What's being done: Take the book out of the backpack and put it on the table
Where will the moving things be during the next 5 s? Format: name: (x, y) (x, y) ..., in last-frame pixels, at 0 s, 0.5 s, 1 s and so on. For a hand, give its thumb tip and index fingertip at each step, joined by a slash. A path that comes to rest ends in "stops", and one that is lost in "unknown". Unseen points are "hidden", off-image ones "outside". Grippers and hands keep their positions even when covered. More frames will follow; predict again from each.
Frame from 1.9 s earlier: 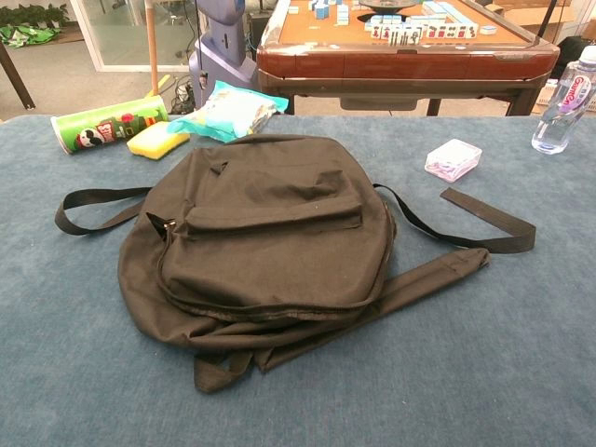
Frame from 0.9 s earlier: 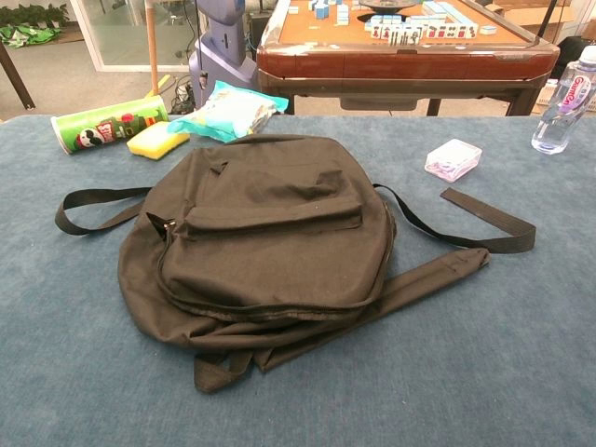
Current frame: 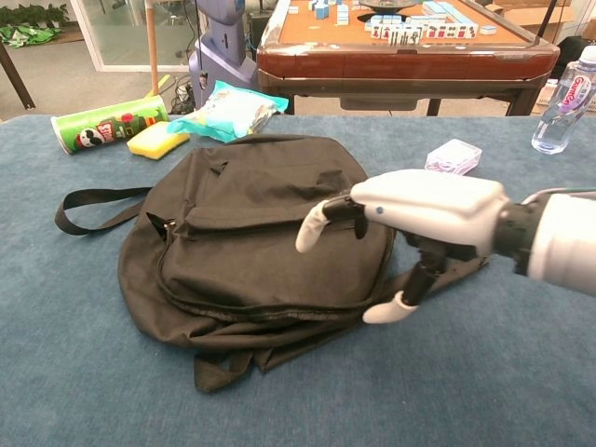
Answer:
black backpack: (264, 250) (264, 250) (264, 250) (264, 251) (264, 251) (266, 242) (263, 214) (263, 214) (264, 219) stops
left robot hand: outside outside outside outside outside outside (63, 159)/(112, 80) (136, 184)/(182, 117) (171, 242)/(218, 180) (237, 262)/(281, 211) (233, 266)/(275, 222)
right robot hand: (366, 318)/(302, 249) (319, 319)/(264, 255) (294, 269)/(257, 222) (301, 237)/(268, 198) (290, 227)/(276, 210) (315, 142)/(303, 119) (277, 83)/(266, 61) (279, 83)/(269, 62) (287, 92)/(277, 71) (291, 101)/(282, 79) (296, 101)/(286, 79)

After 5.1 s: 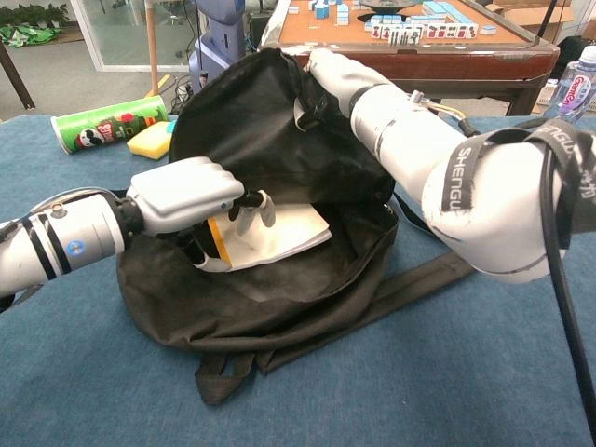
black backpack: (266, 222) (266, 222) (270, 222) (273, 218) (275, 214) (274, 222) (271, 235) (265, 252) stops
white book with yellow spine: (261, 222) (261, 222) (266, 220) (272, 213) (264, 197) (202, 135) (125, 64) (67, 58) (98, 133) (126, 185) (119, 208)
left robot hand: (229, 266)/(270, 223) (218, 277)/(264, 233) (232, 271)/(272, 222) (251, 227)/(268, 211) (245, 194)/(253, 183) (135, 94)/(138, 69) (30, 2)/(42, 0) outside (57, 88)/(63, 71) (39, 219)/(92, 156) outside
right robot hand: (297, 101)/(287, 79) (297, 101)/(287, 79) (313, 104)/(304, 82) (318, 98)/(308, 75) (330, 90)/(320, 69) (330, 103)/(320, 82) (324, 133)/(315, 111) (317, 210)/(306, 184) (360, 254)/(304, 169) (421, 197)/(376, 109) (468, 145)/(438, 106)

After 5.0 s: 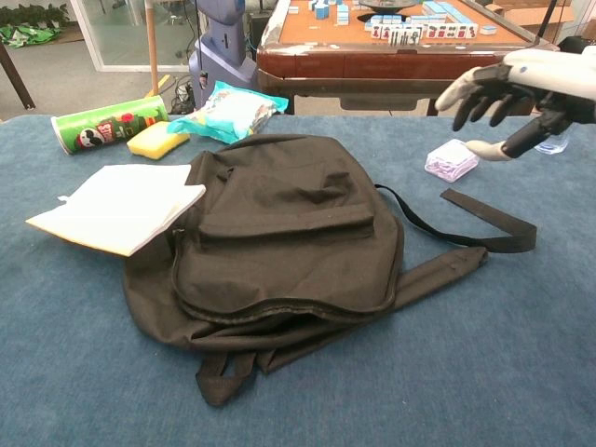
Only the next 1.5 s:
right robot hand: (468, 145)/(438, 106) (593, 133)/(579, 116) outside outside

